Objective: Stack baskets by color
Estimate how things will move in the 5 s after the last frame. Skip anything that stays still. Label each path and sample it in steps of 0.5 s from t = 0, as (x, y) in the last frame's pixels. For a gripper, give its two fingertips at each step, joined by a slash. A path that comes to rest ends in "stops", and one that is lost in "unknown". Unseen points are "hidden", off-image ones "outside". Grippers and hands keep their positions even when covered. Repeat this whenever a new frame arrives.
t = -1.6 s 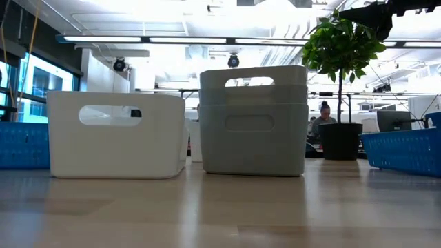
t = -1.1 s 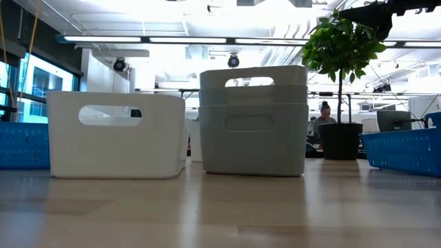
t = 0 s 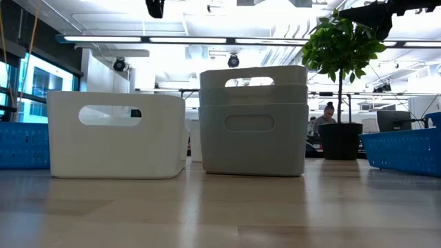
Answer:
white plastic basket: (216, 140) (216, 140) (216, 140) (216, 140) (216, 140) (216, 140) (216, 140) (214, 135) (202, 102) (186, 54) (169, 14)
stack of gray baskets: (254, 121) (254, 121) (254, 121) (254, 121) (254, 121) (254, 121) (254, 121) (261, 120) (266, 119) stops
robot's left gripper: outside outside outside outside (197, 39)/(212, 26) (189, 83)/(207, 73) (181, 126)/(197, 121) (189, 127)/(190, 127) (185, 85)/(185, 85) (165, 40)/(165, 40) (146, 12)/(146, 12)
robot's right gripper: outside/(339, 13) outside/(339, 13) outside/(339, 14) outside/(339, 14) outside/(339, 14) outside/(339, 15) outside/(339, 16) outside/(339, 16) outside/(339, 19) outside/(338, 20) (339, 2)/(337, 22)

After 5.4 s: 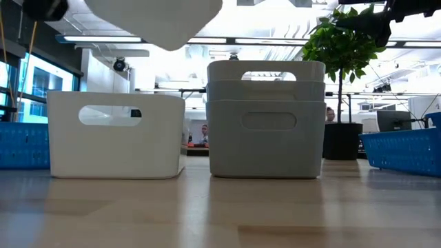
white plastic basket: (117, 134) (117, 134) (117, 134) (117, 134) (115, 135) (109, 135) (109, 135) (107, 136) (106, 136) (107, 136) (110, 136)
white plastic basket: (154, 10) (107, 38) (109, 40) (121, 59) (125, 66) (117, 69) (122, 95) (127, 79) (115, 77) (109, 85) (113, 93)
robot's left gripper: outside (84, 31)/(84, 31) (89, 29)/(89, 29) (98, 46)/(98, 46) (108, 51)/(108, 51) (94, 54)/(94, 54) (102, 67)/(102, 67) (107, 56)/(107, 56) (88, 47)/(88, 47) (87, 65)/(87, 65) (97, 65)/(99, 65)
robot's right gripper: (338, 4)/(336, 24) (336, 7)/(334, 27) (335, 8)/(333, 28) (334, 9)/(333, 28) (334, 10)/(333, 29) (335, 14)/(334, 32) (335, 15)/(334, 33) stops

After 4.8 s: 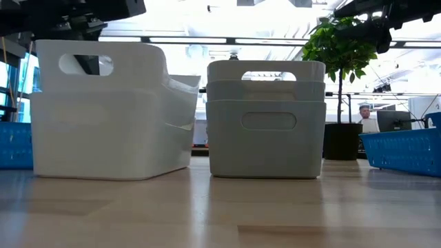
white plastic basket: (114, 90) (113, 98) (112, 106) (111, 114) stops
robot's left gripper: (94, 67)/(94, 67) (99, 66)/(112, 65) (120, 43)/(142, 41) outside outside outside outside outside outside outside outside
robot's right gripper: (334, 17)/(334, 35) (334, 17)/(334, 34) (334, 17)/(334, 34) (335, 12)/(333, 29) (335, 9)/(333, 27) (338, 5)/(333, 22) outside/(335, 18) stops

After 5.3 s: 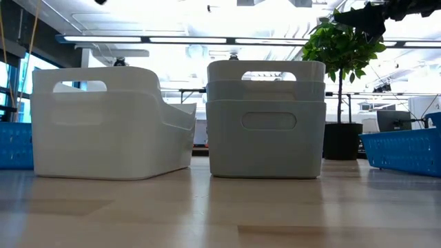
white plastic basket: (110, 136) (110, 136) (110, 136) (110, 136) (110, 136) (110, 136) (110, 136) (110, 136) (106, 136) (100, 136) (100, 136)
white plastic basket: (111, 114) (111, 114) (111, 114) (111, 114) (111, 114) (111, 114) (111, 114) (111, 114) (107, 114) (101, 113) (101, 113)
white plastic basket: hidden hidden hidden hidden hidden hidden (142, 10) (117, 32) (110, 51) (104, 65) (107, 70)
robot's left gripper: outside outside outside outside outside outside (119, 8)/(119, 8) (99, 21)/(99, 21) (97, 40)/(97, 40) (86, 43)/(86, 43) (90, 43)/(90, 43)
robot's right gripper: outside/(335, 18) (345, 3)/(335, 22) (345, 6)/(336, 25) (346, 11)/(337, 29) (346, 11)/(337, 29) (344, 13)/(337, 32) (343, 17)/(337, 34) (344, 20)/(337, 37) stops

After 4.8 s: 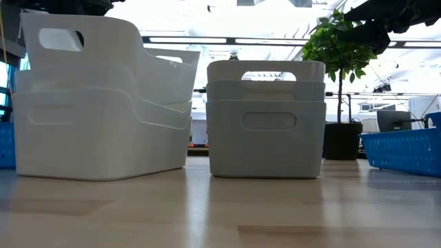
white plastic basket: (100, 113) (103, 113) (106, 113) (107, 113) (107, 113) (107, 113) (107, 113) (107, 113) (105, 112) (95, 109) (92, 109)
white plastic basket: (106, 65) (108, 77) (109, 89) (110, 92) (110, 93) (110, 93) (110, 93) (110, 93) (108, 92) (99, 86) (91, 69)
robot's left gripper: (90, 43)/(90, 43) (98, 44)/(98, 44) (95, 44)/(104, 43) (109, 8)/outside outside outside outside (175, 31)/(167, 20) (178, 63)/(170, 61) (174, 53)/(174, 53) (164, 44)/(164, 44)

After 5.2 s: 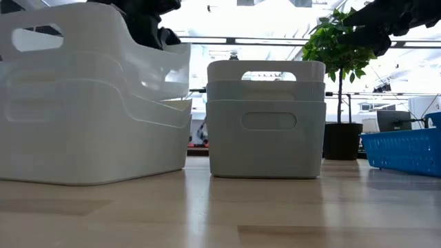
white plastic basket: (90, 134) (88, 134) (100, 135) stops
white plastic basket: (90, 108) (89, 108) (100, 110) stops
white plastic basket: (88, 61) (88, 72) (101, 80) (103, 84) (103, 86) stops
robot's left gripper: (168, 54)/(168, 54) (171, 77)/(171, 77) (175, 83)/(175, 83) (178, 86)/(172, 84) (186, 57)/(180, 49) outside outside outside outside outside outside
robot's right gripper: (343, 25)/(337, 41) (343, 25)/(337, 41) (343, 26)/(338, 41) (343, 26)/(338, 41) (343, 26)/(338, 41) (343, 26)/(338, 41) (342, 21)/(336, 37) (339, 19)/(335, 36) (339, 19)/(335, 36) (342, 15)/(338, 31) (341, 18)/(337, 31)

